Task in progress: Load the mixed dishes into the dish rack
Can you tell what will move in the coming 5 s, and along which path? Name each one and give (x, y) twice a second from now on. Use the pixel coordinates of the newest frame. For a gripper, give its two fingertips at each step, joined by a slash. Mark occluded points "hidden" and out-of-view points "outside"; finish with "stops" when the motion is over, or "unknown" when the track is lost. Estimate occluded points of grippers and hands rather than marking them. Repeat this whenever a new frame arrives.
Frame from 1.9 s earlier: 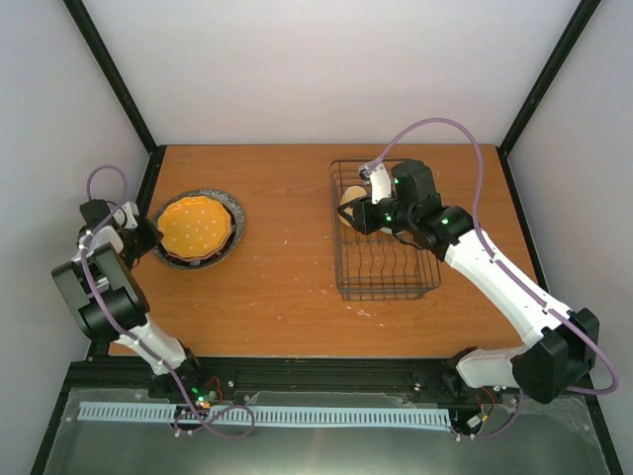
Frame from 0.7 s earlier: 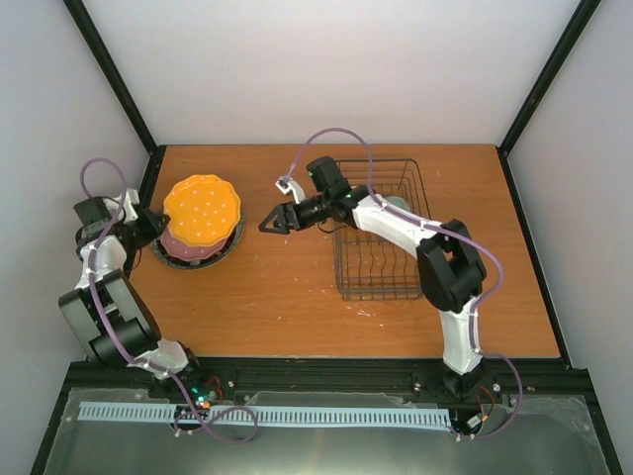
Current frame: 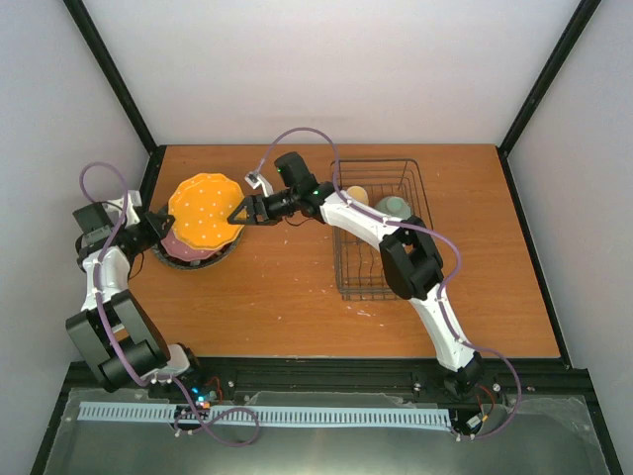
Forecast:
orange polka-dot plate: (207, 211) (207, 206) (215, 224) (251, 200) (294, 175) (317, 196) (340, 218) (357, 233) (365, 234) (366, 238) (361, 244)
robot's left gripper: (171, 219)/(173, 218) (171, 213)/(172, 212) (160, 214)/(175, 206) (113, 199)/(150, 186) (110, 196)/(149, 183) (114, 193)/(154, 182) stops
robot's right gripper: (227, 223)/(241, 224) (224, 218)/(227, 219) (231, 235)/(234, 235) (256, 208)/(261, 207) (327, 196)/(336, 194) (372, 239)/(380, 240) (370, 259)/(378, 261) (367, 258)/(374, 259) (374, 256)/(382, 258) stops

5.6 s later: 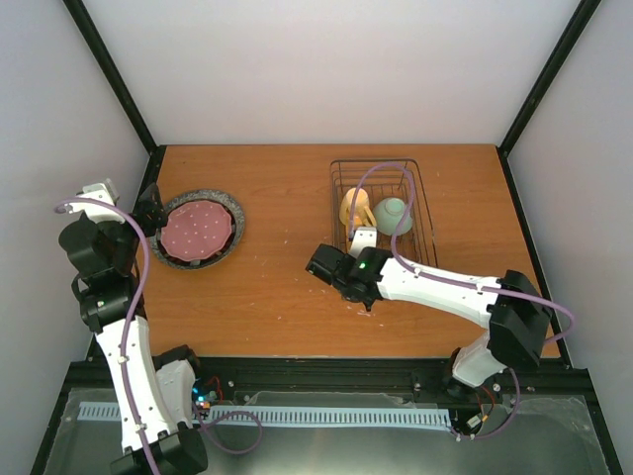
robot's left gripper: (113, 196)/(155, 185) (115, 198)/(156, 188) (114, 198)/(156, 188) (117, 199)/(156, 187) (126, 198)/(163, 187) (148, 208)/(171, 195) (150, 224)/(162, 213) (151, 238)/(161, 225) (156, 240)/(161, 231) (160, 255)/(169, 242) (174, 258)/(182, 248)
robot's right gripper: (359, 262)/(366, 263) (357, 266)/(364, 266) (345, 261)/(365, 262) (352, 239)/(375, 243) (364, 224)/(391, 228) (367, 198)/(396, 200) (333, 202)/(359, 199) (310, 211)/(333, 206) (297, 214)/(319, 208) stops

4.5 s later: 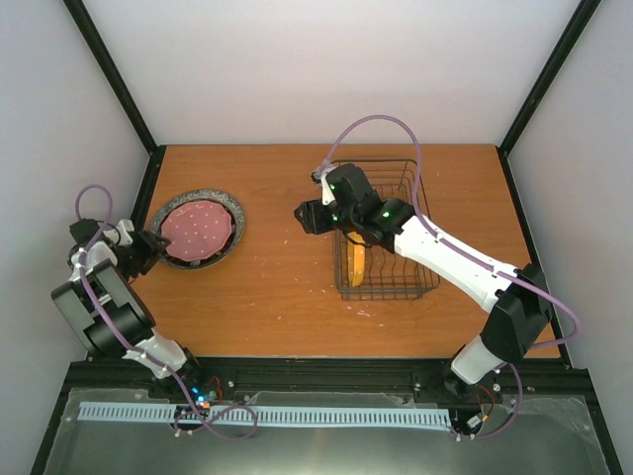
pink polka-dot plate: (196, 231) (197, 231) (207, 239) (211, 241) (213, 240) (213, 240) (213, 240) (212, 240) (210, 238) (207, 230) (208, 230)
robot's left gripper: (160, 255)/(169, 242) (174, 258)/(182, 248) (178, 251)/(179, 249) (177, 249)/(177, 248) (179, 247)/(180, 246) (179, 245)/(180, 245) (180, 245)/(180, 244) (180, 244)/(181, 243) (179, 243)/(180, 242) (176, 242)/(178, 240) (179, 242)/(184, 236)
robot's right gripper: (296, 214)/(317, 208) (297, 212)/(319, 207) (298, 210)/(319, 205) (288, 208)/(307, 203) (235, 229)/(255, 221) (247, 249)/(268, 241) (234, 250)/(255, 246) (230, 254)/(250, 251) (233, 253)/(243, 253) (235, 239)/(238, 239) (232, 239)/(235, 239)

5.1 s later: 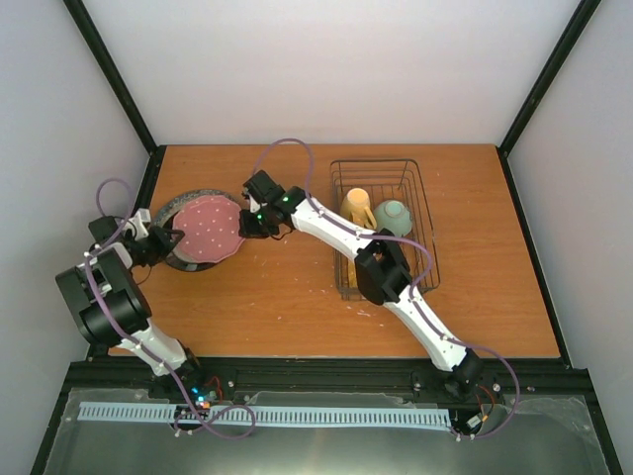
pink polka-dot plate: (209, 230) (207, 215) (205, 215) (209, 207) (222, 198) (229, 177) (289, 183) (355, 192) (389, 206) (386, 224) (382, 241)
robot's left gripper: (182, 236)/(183, 234) (178, 221)/(181, 218) (190, 218)/(191, 216) (192, 211)/(193, 209) (208, 198)/(208, 197) (213, 183)/(220, 182) (146, 157)/(182, 158) (127, 166)/(170, 163) (126, 174)/(170, 170) (126, 179)/(170, 174) (128, 183)/(171, 178)
robot's right gripper: (238, 236)/(241, 237) (237, 226)/(240, 226) (236, 228)/(238, 228) (225, 225)/(239, 225) (241, 209)/(244, 209) (248, 188)/(253, 187) (327, 168)/(335, 167) (424, 180)/(433, 183) (399, 230)/(407, 232) (394, 246)/(401, 247) (387, 256)/(395, 257)

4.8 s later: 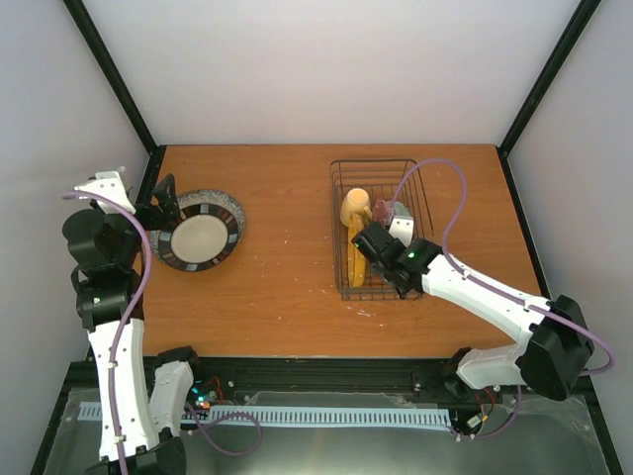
pink polka-dot plate: (383, 235) (382, 247) stops
robot's left gripper: (126, 181)/(170, 176) (129, 187)/(172, 182) (129, 190)/(170, 182) (139, 236)/(159, 216) (145, 252)/(160, 231) (152, 257)/(164, 237) (152, 249)/(162, 233) (159, 248)/(171, 233) (152, 246)/(166, 232) (155, 252)/(169, 238) (167, 249)/(178, 237)
robot's right gripper: (389, 253)/(397, 254) (385, 259)/(393, 260) (375, 244)/(396, 247) (413, 189)/(431, 193) (341, 196)/(355, 194) (344, 192)/(357, 190) (340, 192)/(352, 190) stops

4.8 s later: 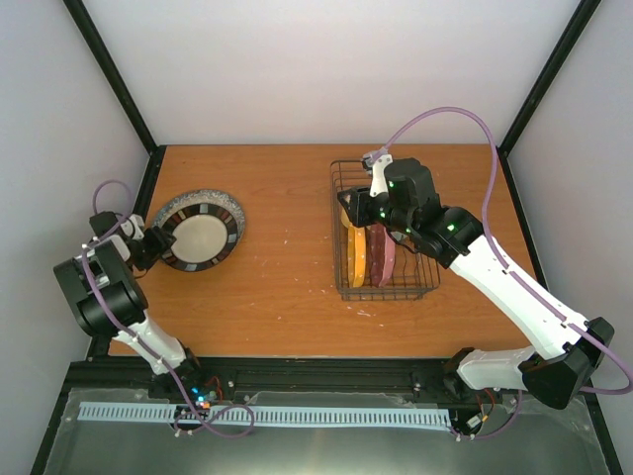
cream plate with dark striped rim: (198, 237) (205, 233) (211, 229) (217, 224) (231, 206) (240, 202) (241, 207) (248, 211) (293, 190) (371, 177) (417, 193)
robot's left gripper: (161, 253)/(174, 239) (175, 245)/(178, 241) (182, 240)/(183, 238) (184, 227)/(185, 227) (184, 202)/(184, 202) (201, 202)/(201, 202) (201, 199)/(202, 199) (191, 193)/(202, 191) (155, 179)/(183, 175) (151, 193)/(182, 185) (153, 198)/(184, 190)
robot's right gripper: (339, 195)/(352, 193) (339, 196)/(351, 194) (338, 196)/(350, 194) (320, 198)/(335, 195) (289, 216)/(308, 212) (278, 208)/(291, 205) (278, 203)/(279, 203) (280, 210)/(281, 209) (314, 194)/(316, 194) (408, 177)/(410, 178) (464, 196)/(466, 196)

